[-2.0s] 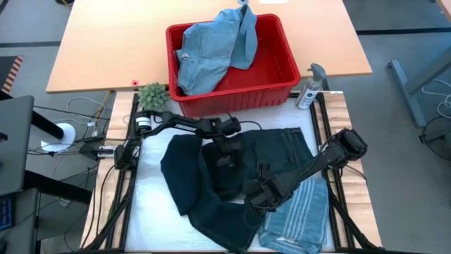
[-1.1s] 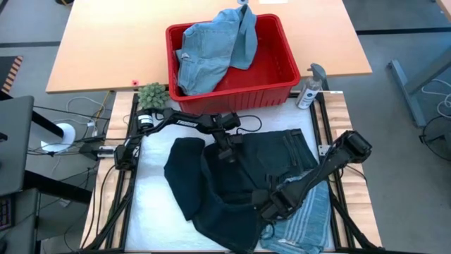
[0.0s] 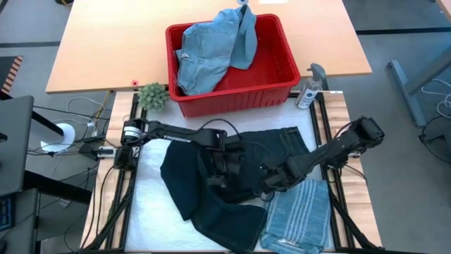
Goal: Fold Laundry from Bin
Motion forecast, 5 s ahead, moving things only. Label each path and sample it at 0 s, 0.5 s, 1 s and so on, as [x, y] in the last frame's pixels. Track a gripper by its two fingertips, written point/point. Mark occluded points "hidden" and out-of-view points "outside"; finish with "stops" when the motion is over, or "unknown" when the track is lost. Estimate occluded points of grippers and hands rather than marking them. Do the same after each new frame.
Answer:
dark blue jeans: [230, 180] [229, 178] [226, 171] [225, 170] [225, 170] [225, 170] [225, 170] [228, 174] [230, 177] stops
robot's left gripper: [230, 191]/[229, 192] [225, 194]/[225, 194] [218, 196]/[218, 196] [214, 170]/[214, 170] [187, 160]/[184, 162] [182, 148]/[178, 156] [184, 142]/[181, 150] [185, 140]/[182, 148] [182, 142]/[178, 150] [165, 145]/[159, 153] [157, 149]/[153, 159]
robot's right gripper: [270, 170]/[270, 170] [266, 163]/[267, 163] [267, 142]/[267, 142] [257, 130]/[257, 130] [237, 170]/[237, 163] [245, 172]/[243, 162] [244, 160]/[244, 160] [249, 181]/[249, 181] [254, 194]/[253, 192] [233, 190]/[233, 181] [224, 215]/[225, 206]

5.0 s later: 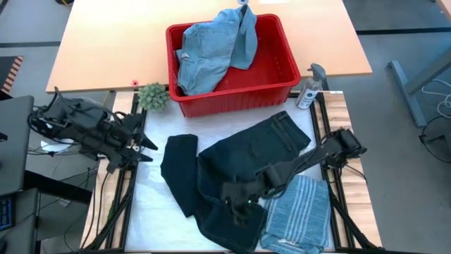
dark blue jeans: [230, 177] [230, 177] [230, 177] [230, 177] [230, 176] [230, 171] [228, 162] stops
robot's left gripper: [157, 149]/[153, 159] [162, 153]/[158, 163] [164, 145]/[162, 155] [168, 146]/[166, 156] [170, 148]/[168, 158] [169, 149]/[167, 159] [167, 155]/[165, 165] [157, 140]/[160, 148] [160, 137]/[166, 141] [170, 143]/[175, 145] [166, 133]/[172, 134]
robot's right gripper: [224, 215]/[225, 206] [227, 224]/[228, 215] [238, 216]/[239, 206] [236, 214]/[236, 205] [232, 204]/[232, 203] [243, 178]/[243, 178] [248, 132]/[248, 131] [249, 139]/[251, 129] [254, 136]/[256, 124] [254, 139]/[255, 127] [254, 140]/[255, 128]

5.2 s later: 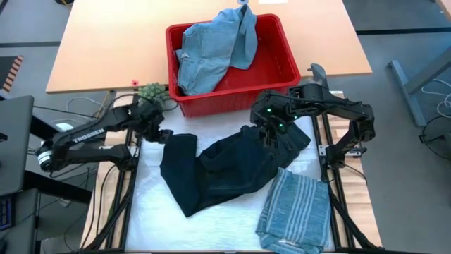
robot's left gripper: [165, 141]/[171, 142] [172, 149]/[178, 148] [181, 141]/[181, 141] [160, 143]/[162, 143] [161, 147]/[171, 148] [176, 152]/[183, 148] [189, 138]/[189, 138] [171, 125]/[171, 125] [167, 125]/[167, 125] [171, 128]/[171, 128] [169, 131]/[169, 131]
robot's right gripper: [254, 140]/[255, 128] [254, 140]/[255, 128] [254, 140]/[255, 127] [255, 140]/[256, 128] [253, 139]/[256, 128] [251, 135]/[255, 125] [249, 131]/[254, 121] [216, 134]/[221, 124] [206, 125]/[211, 120] [200, 121]/[202, 116] [198, 124]/[199, 118]

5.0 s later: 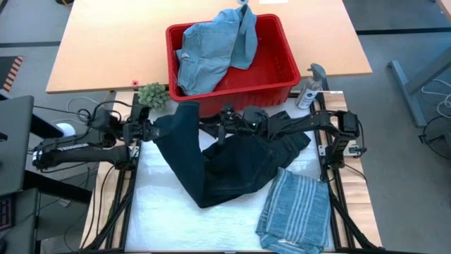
dark blue jeans: [224, 155] [225, 157] [225, 158] [226, 162] [226, 167] [223, 170] [221, 172] stops
robot's left gripper: [169, 131]/[169, 131] [175, 137]/[175, 137] [171, 143]/[171, 143] [178, 145]/[178, 145] [179, 166]/[177, 167] [161, 180]/[156, 184] [144, 181]/[142, 186] [142, 165]/[141, 171] [151, 172]/[151, 177] [155, 187]/[155, 187] [155, 182]/[155, 182]
robot's right gripper: [198, 124]/[199, 118] [194, 133]/[194, 130] [198, 137]/[198, 137] [203, 170]/[203, 169] [183, 191]/[183, 191] [165, 202]/[165, 201] [159, 214]/[159, 214] [161, 220]/[161, 220] [162, 227]/[162, 227] stops

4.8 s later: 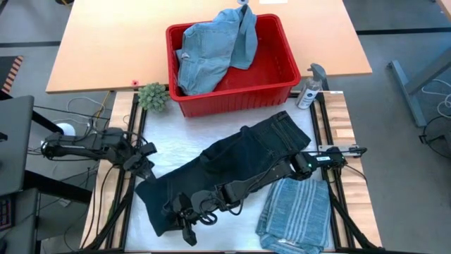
dark blue jeans: [221, 174] [220, 173] [219, 173] [219, 173] [219, 173] [218, 174] [216, 176] [214, 178] stops
robot's left gripper: [156, 183]/[156, 183] [142, 177]/[142, 177] [146, 178]/[146, 178] [148, 174]/[148, 174] [152, 173]/[152, 173] [151, 193]/[151, 193] [144, 205]/[144, 205] [137, 209]/[136, 210] [116, 225]/[111, 230] [102, 235]/[97, 239] [112, 229]/[108, 233]
robot's right gripper: [163, 228]/[163, 228] [163, 225]/[163, 224] [163, 222]/[163, 222] [164, 220]/[164, 220] [168, 219]/[168, 219] [169, 221]/[169, 220] [168, 228]/[168, 228] [167, 229]/[167, 222] [172, 241]/[172, 232] [165, 214]/[166, 210] [169, 205]/[169, 205]

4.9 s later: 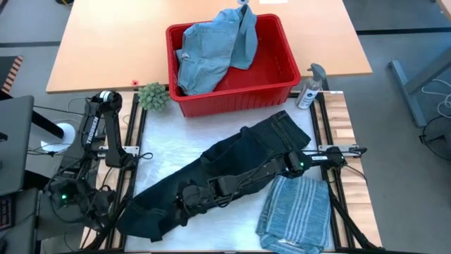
dark blue jeans: [212, 179] [212, 179] [211, 180] [209, 181] [208, 181] [208, 181] [208, 181] [207, 181] [207, 181] [206, 182] [203, 182]
robot's left gripper: [108, 231]/[104, 235] [118, 226]/[113, 230] [123, 221]/[118, 226] [137, 211]/[133, 216] [151, 187]/[149, 192] [160, 177]/[158, 180] [171, 159]/[169, 162] [189, 147]/[189, 149] [191, 147]/[190, 150] [190, 149]/[189, 152] [182, 154]/[178, 156]
robot's right gripper: [169, 206]/[169, 204] [168, 206]/[168, 206] [160, 211]/[160, 211] [161, 241]/[161, 240] [226, 177]/[226, 176] [262, 171]/[263, 171] [288, 145]/[290, 145] [269, 154]/[277, 154] [259, 158]/[267, 158] [252, 154]/[253, 154] [209, 170]/[210, 170]

